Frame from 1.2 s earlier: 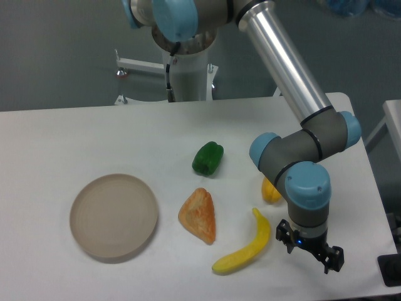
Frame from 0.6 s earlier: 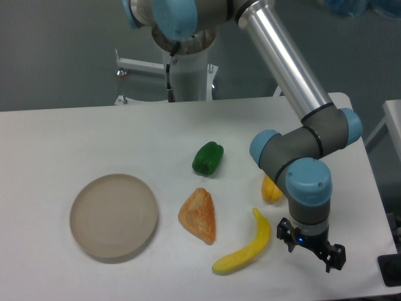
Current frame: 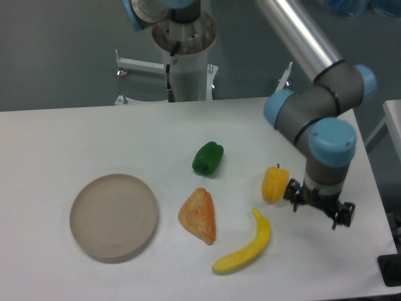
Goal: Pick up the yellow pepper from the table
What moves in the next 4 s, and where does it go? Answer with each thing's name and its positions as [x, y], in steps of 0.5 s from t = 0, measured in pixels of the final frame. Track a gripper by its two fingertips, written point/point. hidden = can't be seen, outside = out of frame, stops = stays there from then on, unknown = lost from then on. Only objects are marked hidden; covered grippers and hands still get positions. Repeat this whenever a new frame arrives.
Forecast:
yellow pepper: [275, 185] [275, 185] [275, 185] [275, 185] [275, 185] [276, 185] [283, 188] [298, 201] [308, 214]
gripper: [333, 229]/[297, 213] [334, 178]/[301, 165] [314, 174]/[283, 161] [305, 176]/[275, 163] [296, 180]/[266, 167] [290, 183]/[267, 173] [291, 183]/[273, 175] [314, 198]/[295, 189] [320, 218]/[300, 208]

